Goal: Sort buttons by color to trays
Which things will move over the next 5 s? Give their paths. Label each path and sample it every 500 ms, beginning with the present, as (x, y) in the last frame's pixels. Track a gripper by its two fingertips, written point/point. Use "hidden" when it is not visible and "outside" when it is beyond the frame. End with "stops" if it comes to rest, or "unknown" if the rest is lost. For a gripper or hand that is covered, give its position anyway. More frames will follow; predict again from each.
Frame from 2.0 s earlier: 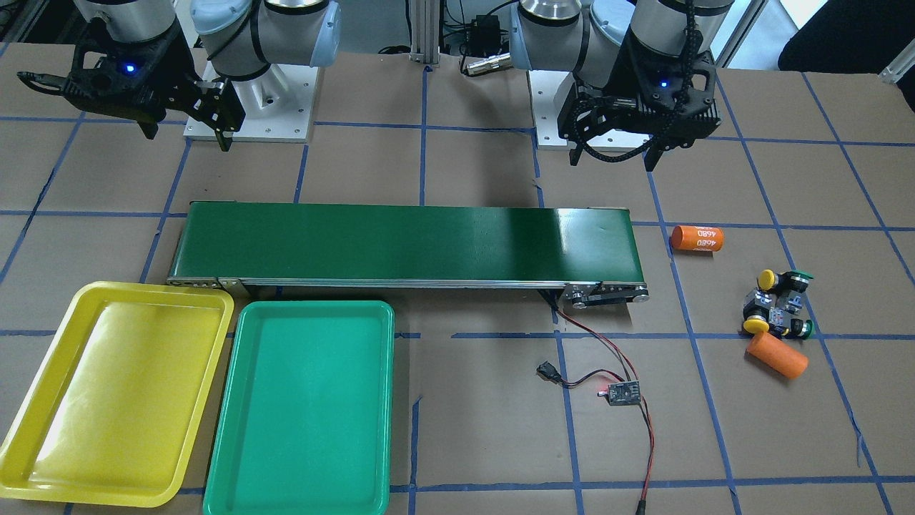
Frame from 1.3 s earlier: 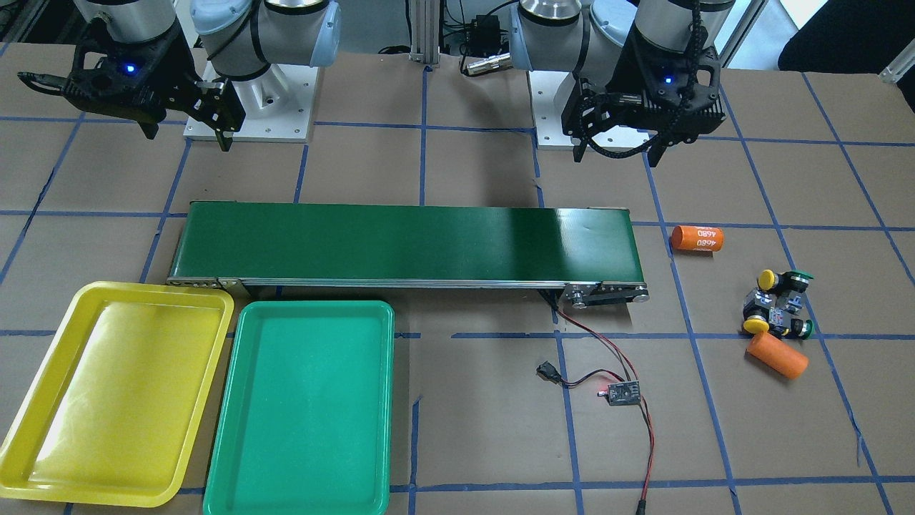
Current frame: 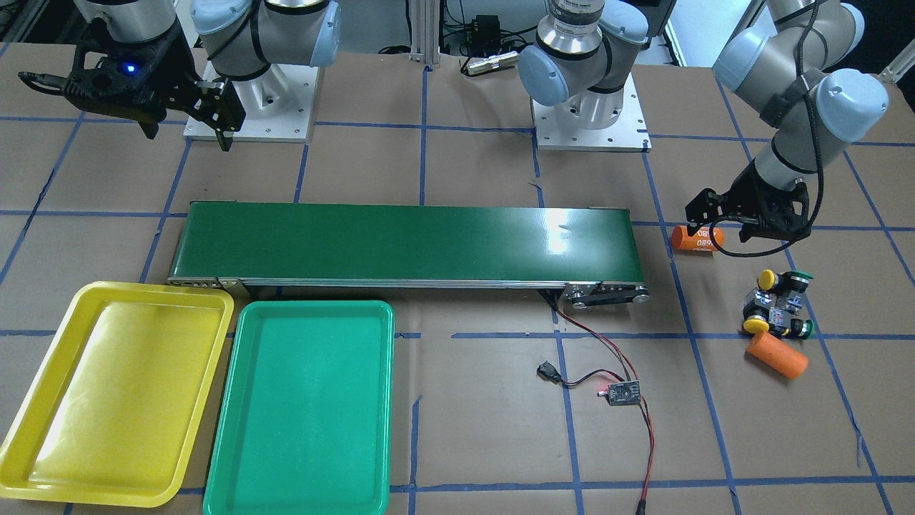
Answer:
green push button: (789, 289) (789, 289) (789, 289) (789, 289) (788, 290) (788, 290) (786, 289) (775, 286) (688, 264) (598, 241) (572, 235)
robot's left gripper: (736, 240)/(689, 234) (762, 275)/(713, 264) (810, 305)/(759, 287) (831, 297)/(784, 277) (817, 292)/(779, 275) (804, 288)/(781, 277) (805, 285)/(785, 274) (773, 278)/(752, 264) (708, 263)/(691, 244) (609, 239)/(599, 218) (566, 231)/(562, 211)

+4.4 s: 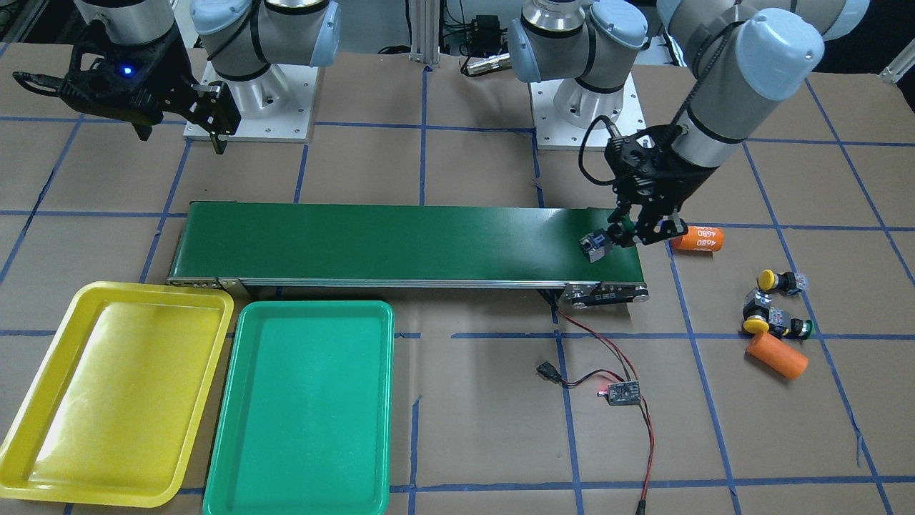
green push button: (602, 242) (576, 236) (550, 230) (533, 226) (528, 227) (523, 227) (514, 227) (504, 227) (493, 227) (483, 227) (473, 227)
robot's left gripper: (621, 243)/(610, 222) (570, 232)/(566, 212) (553, 229)/(549, 210) (558, 235)/(551, 204) (649, 256)/(623, 216) (716, 240)/(683, 204) (713, 242)/(685, 205) (707, 246)/(684, 207) (692, 248)/(677, 209) (688, 254)/(675, 216) (685, 252)/(678, 228)

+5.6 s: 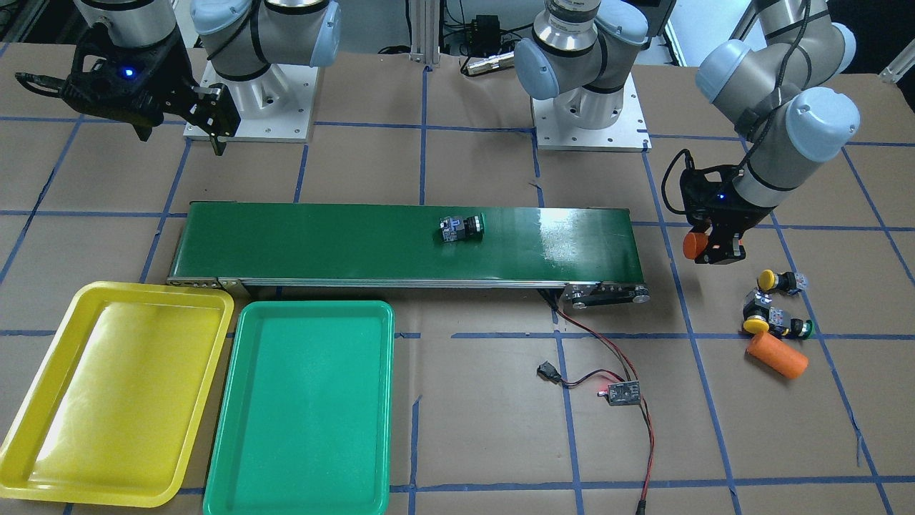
green push button: (462, 227) (451, 227) (440, 227) (429, 227) (419, 226) (408, 226) (397, 226) (387, 226) (379, 225) (370, 225) (359, 225)
orange cylinder with white numbers: (709, 246) (641, 244) (611, 242) (586, 240) (562, 239) (552, 238) (542, 237) (532, 237) (523, 237) (515, 237) (503, 237)
plain orange cylinder: (778, 355) (778, 355) (778, 355) (778, 355) (778, 355) (778, 355) (778, 355) (778, 355) (777, 354) (772, 349) (750, 321)
robot's left gripper: (695, 261)/(690, 238) (630, 258)/(626, 232) (574, 241)/(570, 217) (576, 248)/(569, 215) (634, 274)/(617, 229) (692, 318)/(681, 272) (753, 367)/(747, 322) (782, 376)/(774, 331) (771, 372)/(765, 332) (763, 369)/(759, 337) (751, 345)/(748, 318)
robot's right gripper: (217, 149)/(149, 135) (216, 150)/(148, 136) (213, 155)/(150, 134) (215, 170)/(163, 138) (224, 193)/(187, 153) (247, 210)/(221, 170) (265, 217)/(246, 178) (272, 217)/(253, 178) stops

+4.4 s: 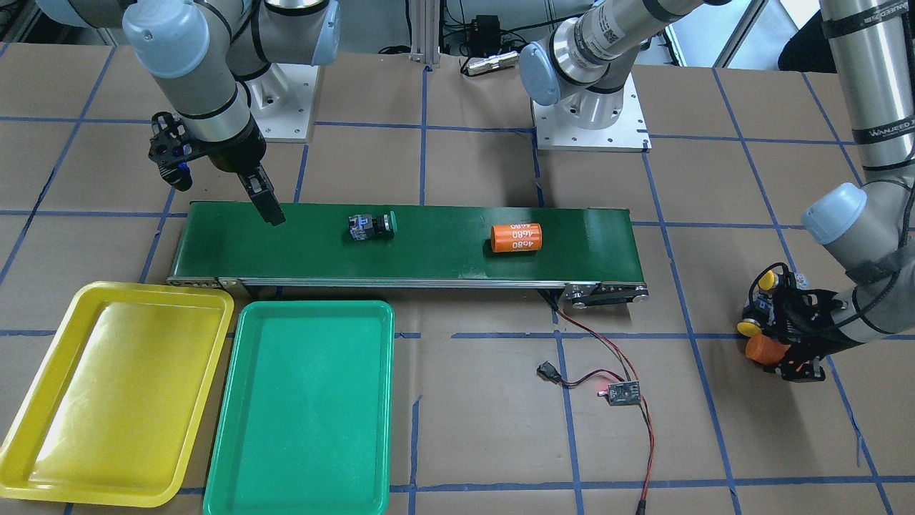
green push button: (372, 225) (360, 225) (349, 225) (340, 225) (332, 225) (321, 224) (310, 224) (299, 223) (289, 223) (279, 226) (269, 233)
orange cylinder with white numbers: (516, 237) (505, 237) (494, 237) (484, 237) (476, 237) (465, 237) (453, 237) (442, 237) (432, 237) (422, 236) (413, 236)
plain orange cylinder: (775, 353) (753, 325) (731, 297) (678, 264) (612, 230) (597, 231) (582, 232) (568, 233) (559, 233) (549, 233) (540, 232)
robot's left gripper: (764, 371)/(760, 336) (755, 350)/(752, 324) (723, 312)/(720, 284) (645, 268)/(644, 241) (589, 240)/(588, 216) (587, 248)/(585, 216) (643, 276)/(633, 231) (709, 315)/(690, 268) (761, 348)/(733, 303) (768, 349)/(737, 307) (755, 335)/(728, 295)
robot's right gripper: (277, 219)/(259, 181) (275, 222)/(257, 183) (276, 223)/(258, 183) (283, 231)/(266, 192) (293, 243)/(277, 204) (294, 250)/(281, 209) (293, 254)/(286, 210) (284, 252)/(277, 208) (271, 249)/(265, 205) (274, 250)/(267, 206) (264, 246)/(260, 223)

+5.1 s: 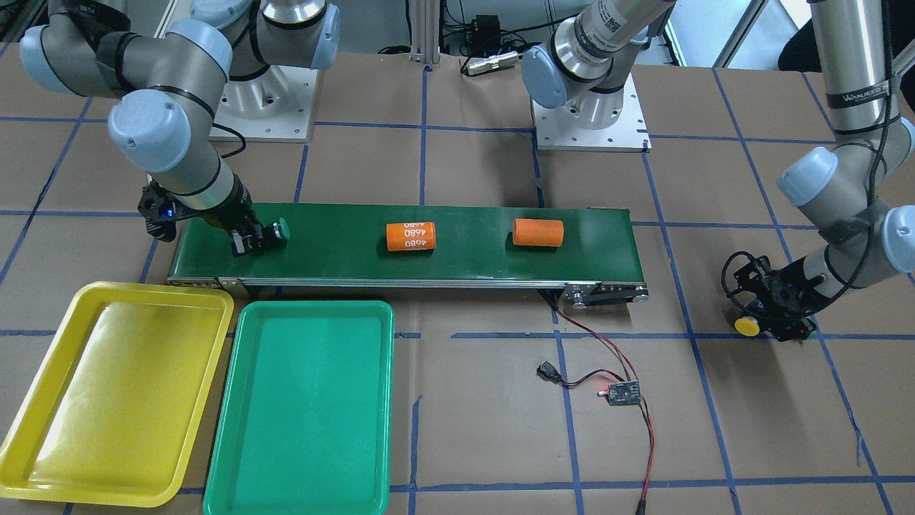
green push button: (266, 235) (241, 268) (216, 302) (240, 362) (255, 399) (248, 411) (242, 423) stops
orange cylinder with white numbers: (410, 236) (400, 236) (390, 236) (378, 236) (368, 236) (358, 235) (349, 235) (336, 235) (324, 235) (313, 235) (302, 235)
plain orange cylinder: (538, 232) (528, 232) (519, 232) (507, 232) (497, 232) (489, 232) (480, 232) (468, 232) (455, 232) (444, 232) (433, 232)
yellow push button: (752, 318) (745, 316) (737, 315) (736, 315) (735, 314) (734, 312) (732, 310) (670, 275) (608, 240) (580, 232) (566, 233)
robot's left gripper: (752, 333)/(727, 296) (738, 327)/(723, 302) (722, 316)/(721, 314) (736, 329)/(719, 299) (731, 331)/(715, 297) (726, 326)/(718, 307) (701, 311)/(694, 291) (629, 262)/(627, 241) (581, 241)/(579, 222) (600, 259)/(590, 220) (675, 295)/(655, 251)
robot's right gripper: (258, 244)/(255, 228) (234, 250)/(231, 233) (203, 321)/(199, 303) (232, 389)/(226, 371) (254, 406)/(239, 365) (241, 332)/(221, 282) (225, 232)/(202, 182) (227, 203)/(204, 154) (228, 196)/(205, 147) (231, 182)/(207, 132) (233, 181)/(210, 132)

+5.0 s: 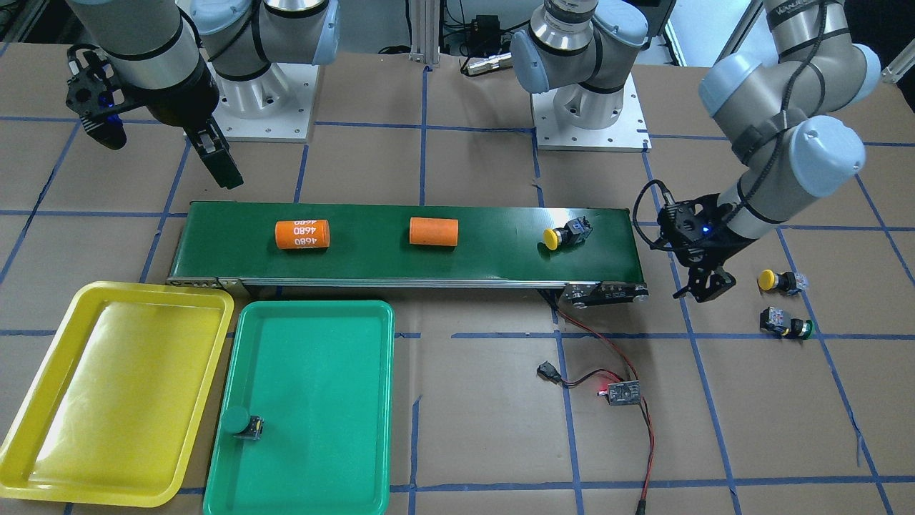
orange cylinder with white numbers: (302, 235) (291, 234) (280, 233) (269, 233) (258, 233) (246, 233) (235, 233) (224, 233) (214, 232) (204, 232) (192, 231)
plain orange cylinder: (433, 232) (423, 232) (412, 232) (401, 231) (390, 231) (379, 230) (369, 230) (359, 230) (350, 229) (340, 229) (329, 229)
yellow push button: (566, 233) (556, 233) (546, 233) (536, 233) (525, 233) (515, 233) (505, 233) (495, 233) (486, 233) (476, 233) (466, 233)
green push button: (786, 326) (786, 326) (786, 326) (786, 325) (785, 323) (785, 321) (763, 310) (721, 289) (659, 257) (604, 229) (592, 232)
robot's left gripper: (675, 295)/(655, 251) (732, 343)/(717, 297) (766, 343)/(754, 300) (774, 335)/(762, 293) (775, 335)/(763, 295) (766, 328)/(761, 308) (751, 324)/(747, 303) (678, 289)/(676, 267) (604, 245)/(603, 225) (592, 240)/(587, 215) (663, 262)/(647, 225)

